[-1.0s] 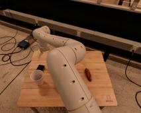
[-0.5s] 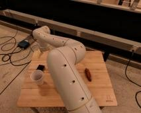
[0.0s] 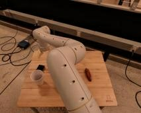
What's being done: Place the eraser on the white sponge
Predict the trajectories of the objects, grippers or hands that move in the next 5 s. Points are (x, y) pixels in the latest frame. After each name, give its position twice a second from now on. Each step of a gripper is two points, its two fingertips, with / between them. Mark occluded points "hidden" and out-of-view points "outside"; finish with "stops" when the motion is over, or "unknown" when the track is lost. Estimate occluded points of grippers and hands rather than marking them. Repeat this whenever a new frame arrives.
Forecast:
black eraser: (41, 68) (41, 68) (41, 68) (41, 68) (41, 68) (41, 68) (41, 68) (41, 68) (40, 68) (41, 67) (43, 64)
robot's right gripper: (39, 60)/(51, 55) (39, 60)/(51, 55) (39, 60)/(51, 55) (39, 60)/(51, 55) (39, 60)/(52, 55) (36, 64)/(49, 60) (33, 68)/(46, 65) (33, 70)/(46, 67) (35, 71)/(46, 68) (39, 69)/(42, 68) (43, 64)/(44, 64)

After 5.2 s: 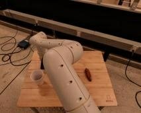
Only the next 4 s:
black eraser: (44, 63) hidden hidden (58, 57) (60, 58) (61, 58) (61, 59) hidden hidden
robot's right gripper: (45, 61)/(46, 61) (50, 58)/(51, 58) (55, 57)/(56, 57) (59, 58)/(59, 58) (61, 59)/(62, 59) (59, 61)/(63, 59) (56, 62)/(66, 58) stops

